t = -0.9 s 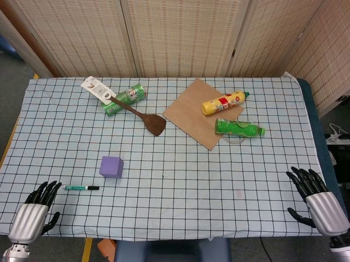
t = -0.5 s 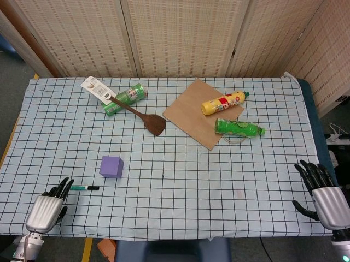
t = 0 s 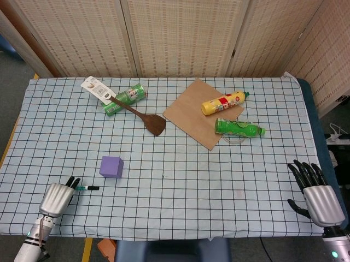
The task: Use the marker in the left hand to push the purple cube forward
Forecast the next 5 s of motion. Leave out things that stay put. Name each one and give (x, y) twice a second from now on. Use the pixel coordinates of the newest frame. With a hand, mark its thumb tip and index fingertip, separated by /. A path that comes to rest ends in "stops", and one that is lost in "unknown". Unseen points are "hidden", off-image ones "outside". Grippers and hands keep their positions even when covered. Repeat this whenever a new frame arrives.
green marker with black cap: (81, 188) (81, 188) (81, 187) (78, 183) (71, 171) (76, 166) (89, 165) (104, 166) (121, 168) (137, 172) (154, 174)
purple cube: (112, 167) (112, 167) (112, 167) (112, 167) (112, 167) (112, 167) (117, 167) (132, 169) (147, 173) (163, 176) (180, 177)
left robot hand: (73, 194)/(79, 179) (75, 190)/(78, 182) (74, 189)/(77, 181) (72, 185)/(74, 176) (64, 175)/(67, 165) (69, 168)/(73, 159) (83, 167)/(87, 158) (98, 168)/(104, 158) (115, 169)/(120, 160) (133, 173)/(137, 165) (150, 175)/(155, 167)
right robot hand: (289, 200)/(288, 164) (289, 201)/(289, 165) (290, 202)/(290, 166) (290, 202)/(290, 166) (290, 201)/(291, 165) (290, 200)/(290, 165) (290, 200)/(291, 165) (291, 201)/(292, 165) (291, 203)/(292, 167) (293, 205)/(293, 168) (295, 206)/(296, 170)

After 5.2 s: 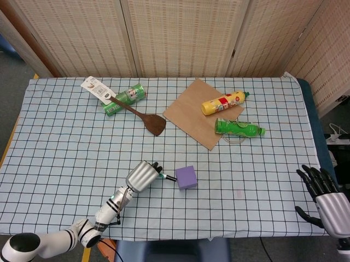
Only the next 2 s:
green marker with black cap: (161, 175) (171, 175) (146, 173) (107, 180) (107, 175)
purple cube: (186, 177) (200, 177) stops
left robot hand: (157, 176)/(162, 168) (168, 177)/(172, 168) (142, 175)/(146, 167) (103, 183)/(107, 173) (102, 183)/(109, 170)
right robot hand: (296, 207)/(297, 170) (298, 208)/(300, 170) (295, 207)/(296, 170) (289, 208)/(289, 172) (291, 208)/(292, 172)

